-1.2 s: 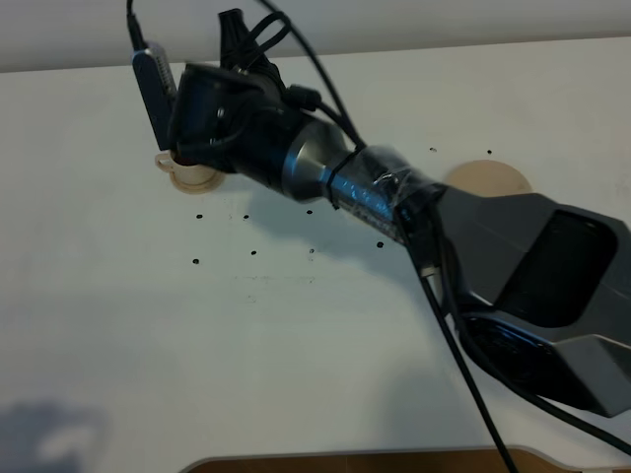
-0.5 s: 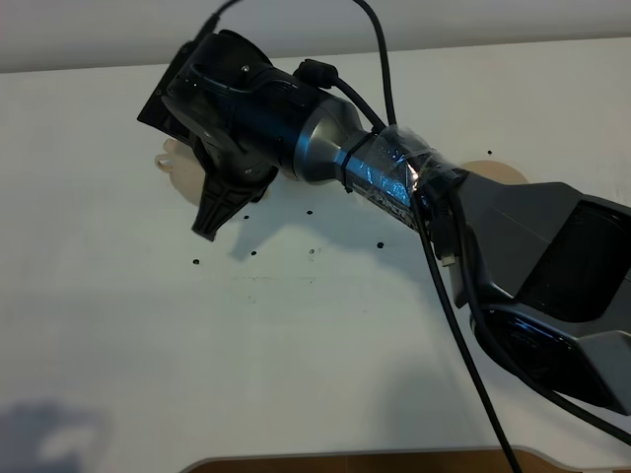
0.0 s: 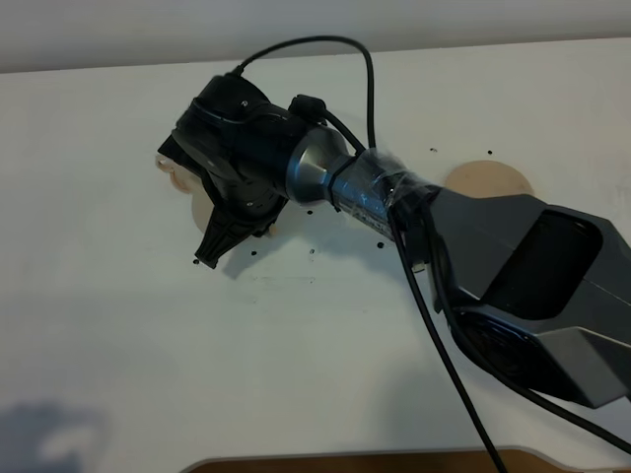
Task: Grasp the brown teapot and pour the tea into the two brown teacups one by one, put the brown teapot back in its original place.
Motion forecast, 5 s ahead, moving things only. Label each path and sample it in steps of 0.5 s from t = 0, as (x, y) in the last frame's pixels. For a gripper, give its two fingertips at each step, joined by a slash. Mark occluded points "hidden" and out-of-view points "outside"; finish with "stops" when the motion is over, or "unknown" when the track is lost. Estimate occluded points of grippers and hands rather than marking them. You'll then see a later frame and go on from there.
brown teapot: (233, 195) (234, 150) (371, 160) (465, 178) (490, 176) (484, 183) stops
black robot gripper: (257, 236)/(269, 229) (264, 187)/(277, 180) (392, 197)/(407, 192) (480, 217)/(497, 212) (501, 218)/(518, 213) (494, 226)/(511, 222) (498, 229)/(519, 224) (528, 245)/(560, 235) (581, 265)/(619, 252) outside outside

